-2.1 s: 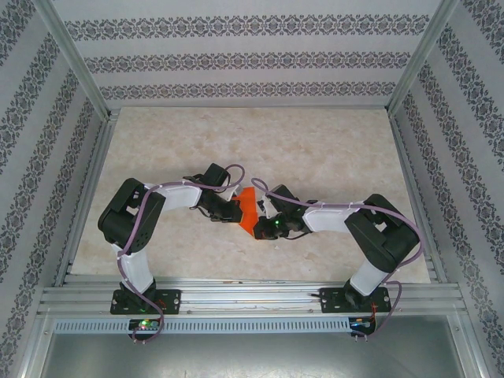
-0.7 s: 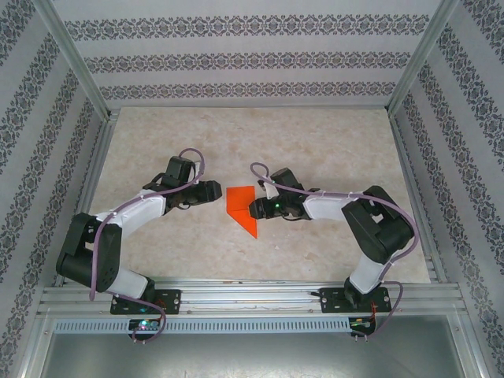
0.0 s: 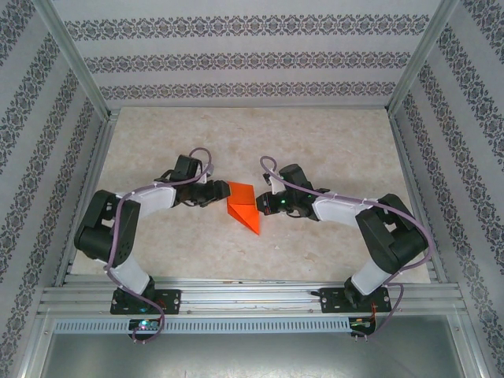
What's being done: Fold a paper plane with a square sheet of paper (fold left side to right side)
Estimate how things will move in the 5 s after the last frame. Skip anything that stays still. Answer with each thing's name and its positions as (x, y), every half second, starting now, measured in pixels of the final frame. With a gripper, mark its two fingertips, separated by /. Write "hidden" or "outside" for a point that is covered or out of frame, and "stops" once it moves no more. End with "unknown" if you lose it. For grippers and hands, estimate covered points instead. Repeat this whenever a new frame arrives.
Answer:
robot's left gripper: (219, 198)/(230, 194) (232, 197)/(237, 194) (237, 194)/(240, 192) (240, 192)/(242, 191) (242, 190)/(243, 189) (240, 191)/(243, 188) (216, 186)/(221, 182) (215, 194)/(221, 190) (232, 208)/(238, 204) (241, 206)/(248, 203) (241, 207)/(248, 204)
robot's right gripper: (256, 204)/(256, 204) (257, 207)/(258, 207) (255, 208)/(266, 205) (247, 227)/(259, 220) (250, 225)/(258, 221) (255, 223)/(255, 223) (255, 225)/(255, 225) stops

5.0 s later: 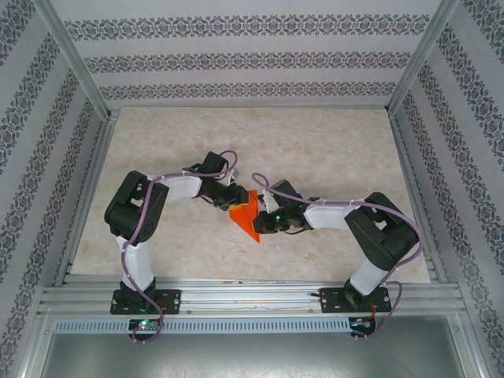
robot's right gripper: (254, 229)/(254, 229) (252, 222)/(259, 222) (253, 218)/(259, 219) stops

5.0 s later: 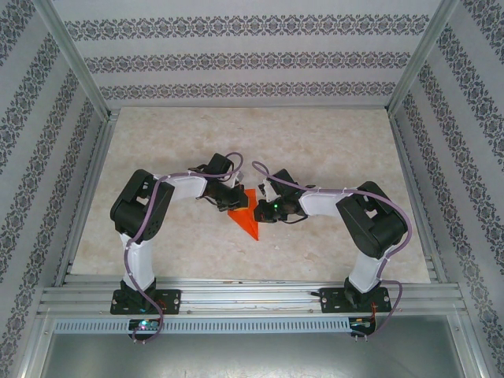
robot's right gripper: (256, 219)/(256, 219) (258, 215)/(262, 215) (264, 201)/(274, 202) (258, 211)/(258, 211) (253, 223)/(253, 223) (252, 226)/(252, 226) (254, 220)/(254, 220) (253, 221)/(253, 221) (251, 226)/(251, 226) (251, 228)/(251, 228) (251, 230)/(251, 230)

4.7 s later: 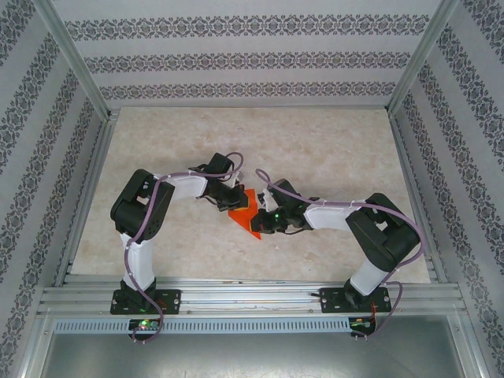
robot's right gripper: (251, 229)/(251, 229) (252, 231)/(252, 231) (251, 232)/(251, 232) (251, 233)/(251, 233) (251, 234)/(251, 234) (252, 234)/(252, 234) (255, 238)/(255, 238) (264, 241)/(264, 241) (252, 219)/(252, 219) (251, 227)/(251, 227) (252, 229)/(252, 229)

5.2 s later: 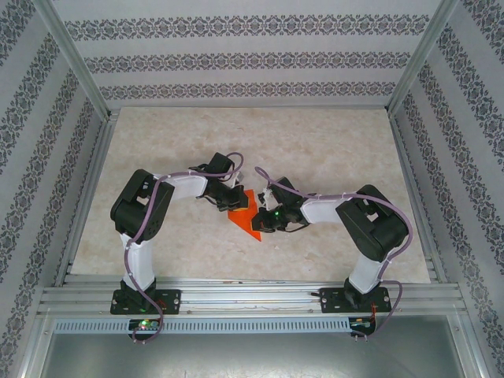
robot's left gripper: (246, 208)/(248, 208) (250, 204)/(251, 204) (250, 211)/(250, 211) (247, 208)/(247, 208) (237, 195)/(237, 195) (229, 185)/(229, 185) (230, 184)/(230, 184) (248, 202)/(248, 202) stops
robot's right gripper: (252, 229)/(252, 229) (252, 229)/(252, 229) (253, 229)/(253, 229) (253, 229)/(253, 229) (252, 229)/(252, 229) (252, 229)/(252, 229) (252, 229)/(252, 229) (252, 229)/(252, 229) (252, 229)/(252, 229) (251, 227)/(251, 227) (243, 216)/(243, 216)

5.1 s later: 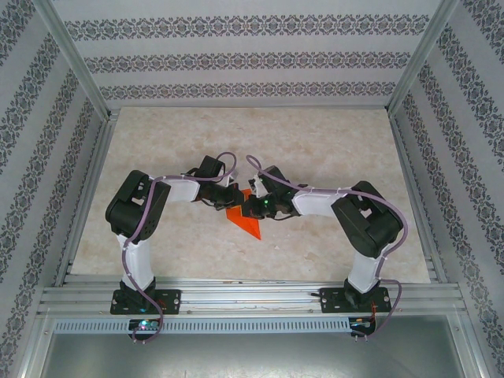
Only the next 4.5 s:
robot's left gripper: (245, 204)/(245, 204) (245, 204)/(245, 204) (245, 204)/(245, 204) (245, 204)/(245, 204) (245, 204)/(245, 204) (245, 206)/(245, 206) (245, 206)/(245, 206) (243, 198)/(246, 197) (231, 179)/(240, 177) (223, 183)/(233, 180)
robot's right gripper: (242, 214)/(242, 214) (242, 214)/(242, 214) (243, 215)/(243, 215) (247, 222)/(247, 222) (252, 228)/(252, 228) (255, 234)/(255, 234) (261, 240)/(261, 240) (273, 217)/(278, 218) (290, 196)/(313, 199) (301, 199)/(322, 207)

